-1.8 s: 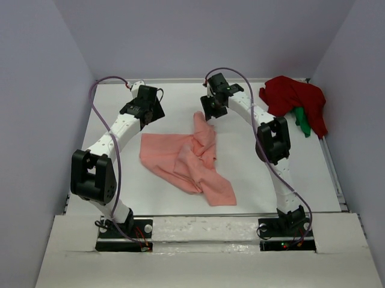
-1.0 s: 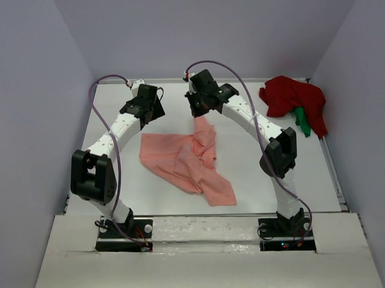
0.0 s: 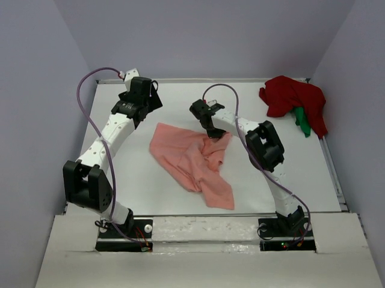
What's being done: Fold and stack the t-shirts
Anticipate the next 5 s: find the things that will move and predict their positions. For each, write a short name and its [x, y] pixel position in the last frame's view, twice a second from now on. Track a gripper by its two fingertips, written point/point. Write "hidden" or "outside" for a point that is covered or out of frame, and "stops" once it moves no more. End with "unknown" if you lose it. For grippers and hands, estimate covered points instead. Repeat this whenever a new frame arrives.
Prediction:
pink t-shirt: [194, 161] [200, 159] [200, 159] [200, 159] [200, 159] [200, 159] [200, 159] [201, 159] [195, 157] [186, 149] [194, 135]
robot's left gripper: [138, 109]/[155, 102] [140, 113]/[157, 107] [168, 123]/[172, 122] [169, 128]/[178, 126] [165, 109]/[176, 107] [167, 112]/[177, 111] [168, 118]/[175, 117] [179, 120]/[180, 120] [169, 116]/[169, 116] [161, 99]/[161, 99] [201, 65]/[201, 65]
robot's right gripper: [221, 136]/[221, 136] [232, 140]/[232, 140] [217, 112]/[217, 112] [218, 94]/[218, 94] [220, 109]/[220, 109] [224, 100]/[224, 100] [225, 99]/[225, 99] [224, 101]/[224, 101] [227, 115]/[227, 115] [218, 121]/[223, 121] [224, 121]/[224, 121]

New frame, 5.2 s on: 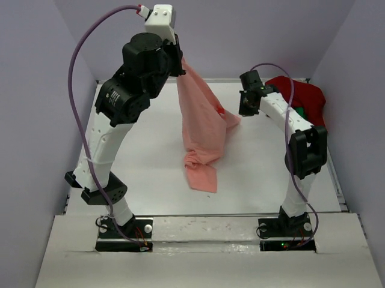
pink t-shirt: [204, 126] [194, 144] [192, 148] [192, 148] [192, 148] [195, 144] [205, 125] [212, 113] [204, 119] [220, 107] [220, 136]
robot's left gripper: [181, 52]/[181, 52] [180, 75]/[180, 75] [179, 80]/[179, 80] [179, 79]/[179, 79] [179, 79]/[179, 79] [178, 80]/[178, 80] [174, 85]/[174, 85] [146, 81]/[146, 81] [111, 91]/[111, 91] [78, 94]/[78, 94] [107, 84]/[107, 84]
robot's right gripper: [244, 115]/[244, 115] [236, 114]/[246, 115] [238, 131]/[245, 132] [238, 136]/[244, 137] [239, 141]/[244, 141] [240, 140]/[240, 140] [251, 89]/[251, 89] [288, 52]/[288, 52] [319, 71]/[319, 71] outside [330, 48]/[330, 48]

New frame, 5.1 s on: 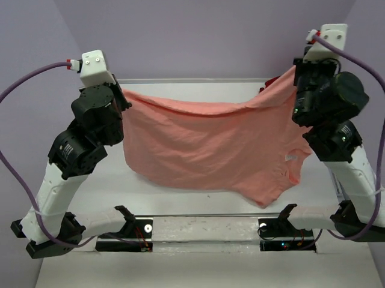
pink t-shirt: [220, 141] [200, 133] [194, 120] [195, 122] [194, 119] [194, 116] [203, 118] [211, 121] [208, 123] [207, 119] [203, 132]
robot's left gripper: [112, 84]/[112, 84] [105, 80]/[105, 80] [77, 77]/[77, 77] [58, 80]/[58, 80] [80, 79]/[80, 79] [47, 80]/[47, 80] [68, 78]/[68, 78] [65, 81]/[65, 81] [77, 60]/[77, 60] [37, 92]/[37, 92] [79, 74]/[79, 74]
robot's right gripper: [314, 50]/[314, 50] [280, 58]/[280, 58] [306, 56]/[306, 56] [375, 47]/[375, 47] [349, 39]/[349, 39] [369, 38]/[369, 38] [375, 44]/[375, 44] [382, 44]/[382, 44] [359, 36]/[359, 36] [366, 48]/[366, 48] [366, 39]/[366, 39]

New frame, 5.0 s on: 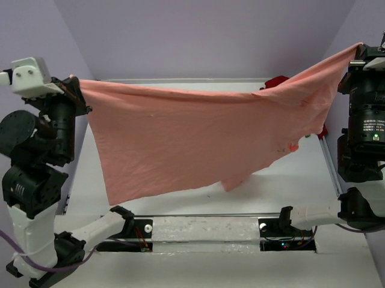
pink t-shirt: [203, 132] [219, 134] [201, 130] [202, 139] [203, 148] [204, 153] [201, 134] [201, 128] [201, 130] stops
robot's left gripper: [79, 74]/[79, 74] [120, 77]/[120, 77] [123, 77]/[123, 77] [127, 79]/[127, 79] [61, 86]/[61, 86] [129, 84]/[129, 84] [126, 91]/[126, 91] [134, 93]/[134, 93] [133, 96]/[133, 96] [138, 100]/[138, 100] [138, 104]/[138, 104]
robot's right gripper: [366, 39]/[366, 39] [306, 45]/[306, 45] [267, 61]/[267, 61] [281, 56]/[281, 56] [361, 61]/[361, 61] [277, 53]/[277, 53] [265, 64]/[265, 64] [256, 73]/[256, 73] [256, 81]/[256, 81] [257, 93]/[257, 93] [260, 97]/[260, 97]

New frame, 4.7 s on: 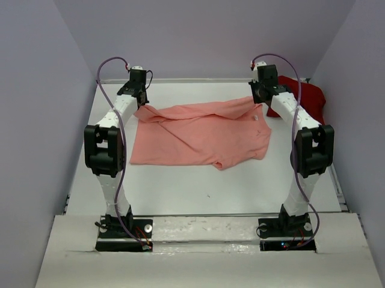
pink t-shirt: [201, 133] [201, 133] [201, 132] [201, 130] [200, 127] [200, 126] [201, 134] [201, 141] [205, 136] [208, 132] [208, 135]
robot's left gripper: [138, 102]/[138, 102] [139, 108]/[139, 108] [134, 110]/[134, 110] [130, 108]/[130, 108] [114, 67]/[114, 67] [87, 88]/[87, 88] [80, 100]/[80, 100] [80, 106]/[80, 106] [58, 90]/[58, 90] [62, 89]/[62, 89] [64, 96]/[64, 96]
robot's right gripper: [259, 97]/[259, 97] [261, 100]/[261, 100] [262, 102]/[262, 102] [264, 101]/[264, 101] [282, 61]/[282, 61] [321, 75]/[321, 75] [359, 74]/[359, 74] [349, 68]/[349, 68] [368, 38]/[368, 38] [351, 44]/[351, 44] [354, 45]/[354, 45]

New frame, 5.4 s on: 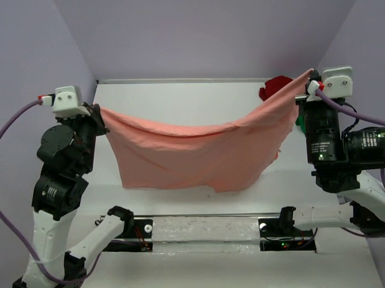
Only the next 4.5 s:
pink t-shirt: [203, 148] [201, 145] [193, 140] [186, 135] [189, 147] [197, 144] [187, 125] [187, 129] stops
robot's left gripper: [98, 103]/[98, 103] [101, 102]/[101, 102] [99, 102]/[99, 102] [56, 112]/[56, 112] [95, 98]/[95, 98] [119, 92]/[119, 92] [127, 90]/[127, 90] [128, 94]/[128, 94] [129, 100]/[129, 100] [126, 107]/[126, 107]
robot's right gripper: [313, 66]/[313, 66] [295, 70]/[295, 70] [286, 72]/[286, 72] [313, 66]/[313, 66] [300, 64]/[300, 64] [260, 62]/[260, 62] [253, 69]/[253, 69] [252, 85]/[252, 85] [255, 93]/[255, 93] [251, 103]/[251, 103]

